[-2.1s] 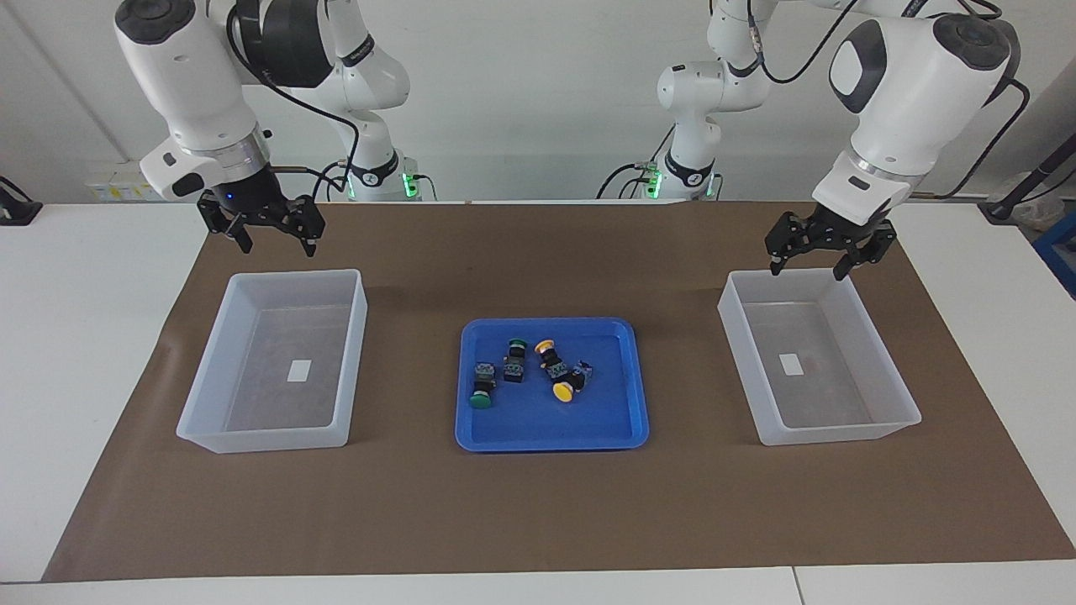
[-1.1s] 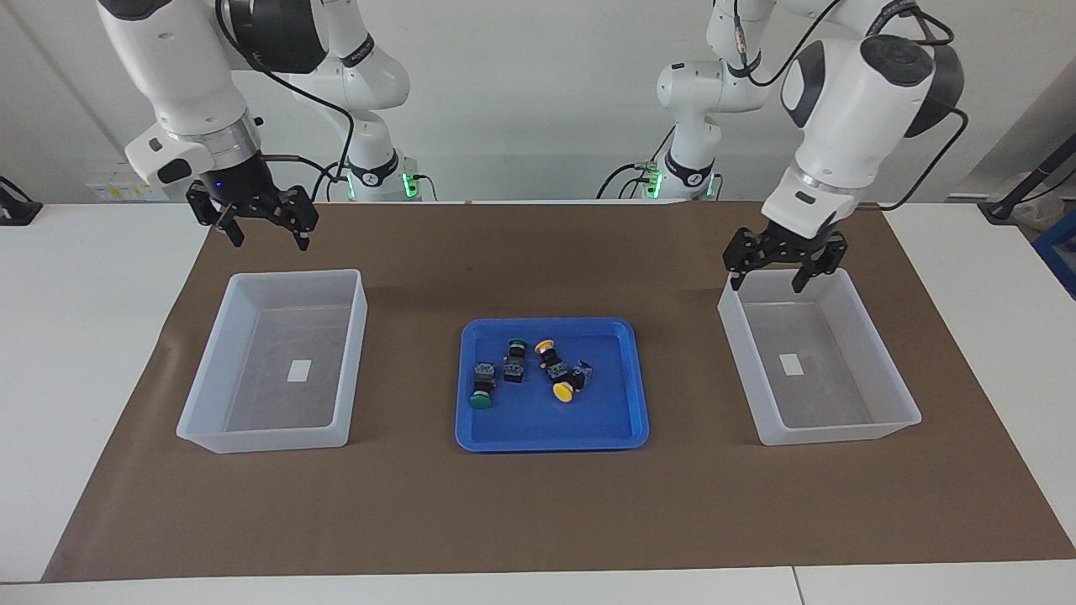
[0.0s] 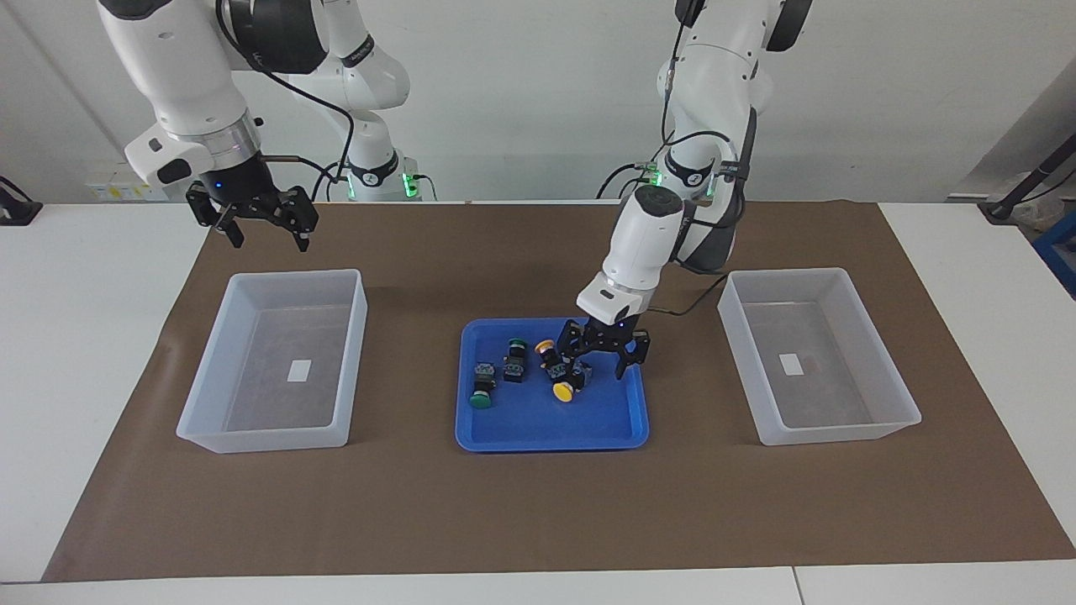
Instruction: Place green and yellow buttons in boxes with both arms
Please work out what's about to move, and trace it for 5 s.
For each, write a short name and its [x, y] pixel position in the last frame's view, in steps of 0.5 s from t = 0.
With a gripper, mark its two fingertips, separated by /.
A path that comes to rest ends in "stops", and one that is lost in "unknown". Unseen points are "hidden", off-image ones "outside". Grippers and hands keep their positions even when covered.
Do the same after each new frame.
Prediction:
yellow push button: [572, 382] [572, 382] [572, 383] [581, 389] [618, 394] [711, 382] [809, 376] [806, 388] [801, 393] stops
green push button: [514, 360] [514, 360] [512, 360] [509, 362] [509, 363] [509, 363] [509, 363] [509, 363] [506, 361] [493, 350] [394, 329]
robot's left gripper: [568, 380]/[613, 384] [554, 378]/[594, 383] [560, 384]/[577, 386] [563, 386]/[580, 388] [602, 397]/[620, 397] [729, 370]/[749, 368] [812, 375]/[833, 375] [791, 388]/[808, 388] [784, 393]/[805, 393] [787, 379]/[834, 377] [782, 324]/[834, 322]
robot's right gripper: [245, 248]/[305, 252] [277, 268]/[338, 269] [325, 297]/[383, 296] [406, 322]/[459, 322] [437, 331]/[487, 332] [472, 343]/[519, 346] [480, 350]/[525, 354] [486, 351]/[526, 356] [496, 354]/[517, 357] [474, 334]/[490, 338] [390, 314]/[408, 317]

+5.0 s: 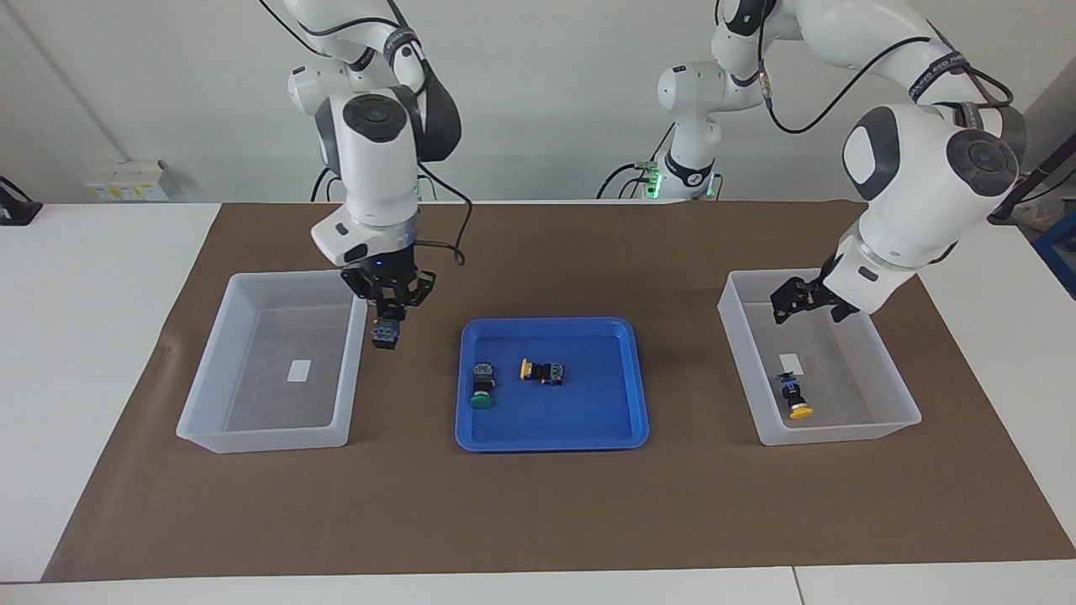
green push button: [387, 328] [315, 329] [295, 334] [298, 337] stops
robot's left gripper: [780, 319]/[832, 317] [777, 245]/[836, 243] [763, 252]/[819, 249] [776, 253]/[830, 250] [791, 255]/[845, 253] [770, 255]/[822, 255] [749, 254]/[801, 253] [682, 276]/[726, 267] [665, 305]/[703, 291] [666, 308]/[703, 294] [666, 314]/[704, 300]
robot's right gripper: [382, 313]/[400, 316] [300, 320]/[319, 318] [284, 329]/[301, 326] [294, 330]/[310, 327] [281, 330]/[322, 323] [258, 323]/[311, 315] [307, 326]/[362, 318] [420, 351]/[473, 342] [458, 373]/[505, 365] [469, 383]/[507, 378] [473, 384]/[505, 379]

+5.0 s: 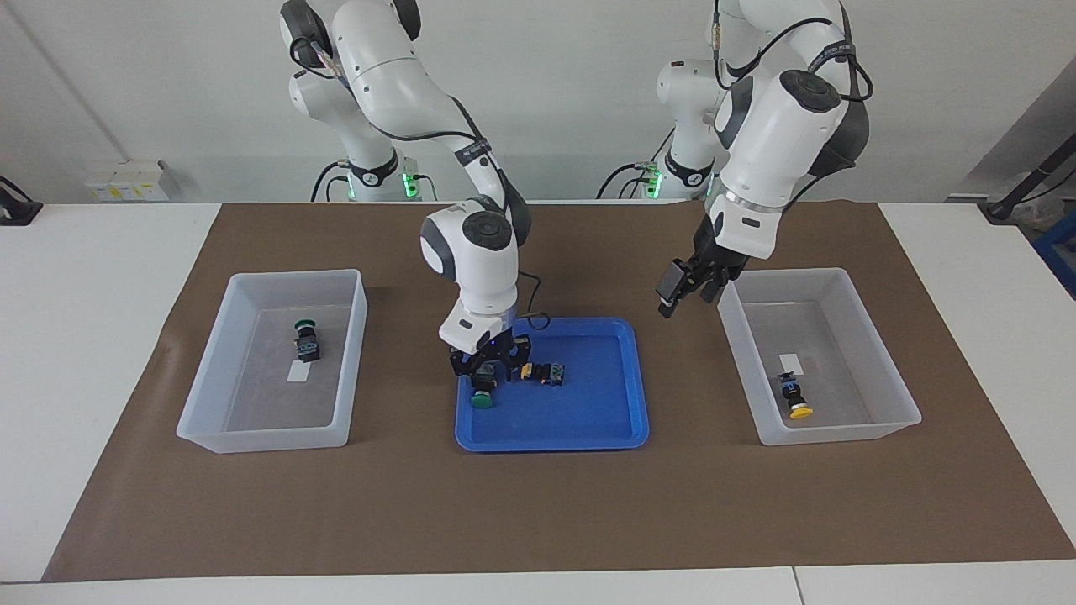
green push button: [482, 387] [487, 383] [468, 380] [361, 357] [266, 341] [261, 353] [269, 367] [276, 371] stops
robot's left gripper: [666, 314]/[704, 300] [666, 317]/[703, 303] [665, 321]/[700, 306] [632, 347]/[656, 326] [580, 354]/[608, 338] [562, 387]/[578, 362] [546, 390]/[559, 364] [540, 385]/[553, 359] [541, 385]/[551, 362] [543, 383]/[548, 371] [544, 387]/[550, 374]
robot's right gripper: [472, 384]/[506, 379] [478, 383]/[498, 381] [436, 373]/[460, 372] [334, 349]/[359, 349] [256, 342]/[280, 335] [253, 352]/[276, 344] [262, 370]/[284, 361] [256, 371]/[292, 357] [234, 365]/[287, 350] [236, 332]/[293, 328] [257, 291]/[316, 294]

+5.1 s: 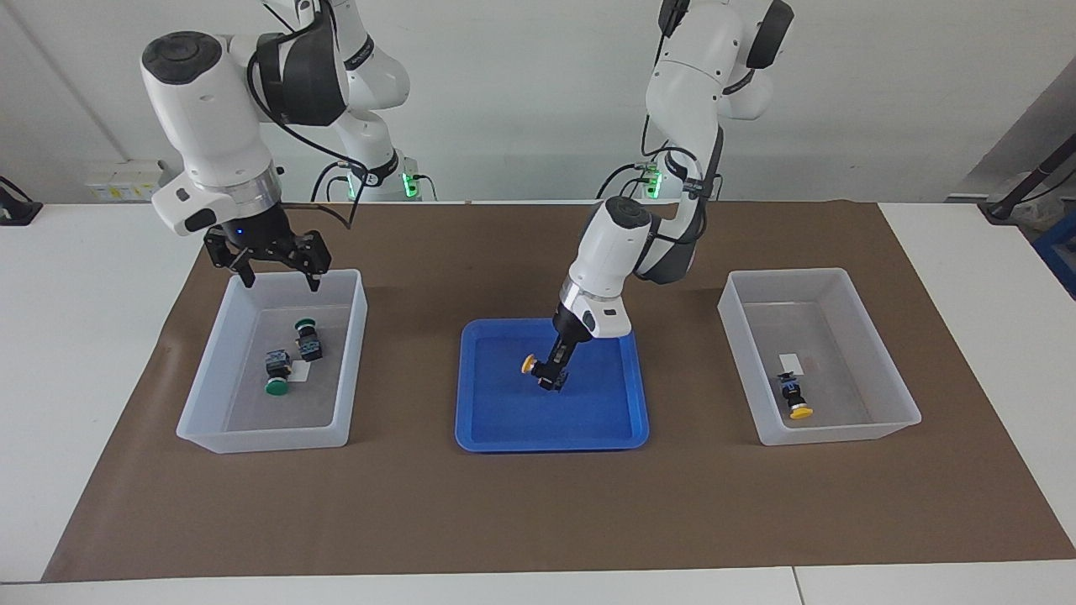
yellow push button: [543, 371] [619, 380] [698, 374] [802, 360] [846, 358] [849, 361] [841, 364] [828, 375] stops
robot's left gripper: [546, 388]/[553, 374] [617, 400]/[626, 383] [731, 385]/[747, 372] [804, 370]/[826, 366] [840, 367]/[864, 368] [828, 370]/[851, 370] [817, 381]/[839, 381] [806, 378]/[842, 380] [804, 340]/[844, 340] [794, 269]/[839, 269] [780, 240]/[828, 240]
robot's right gripper: [251, 281]/[312, 285] [238, 246]/[300, 251] [252, 239]/[312, 243] stops

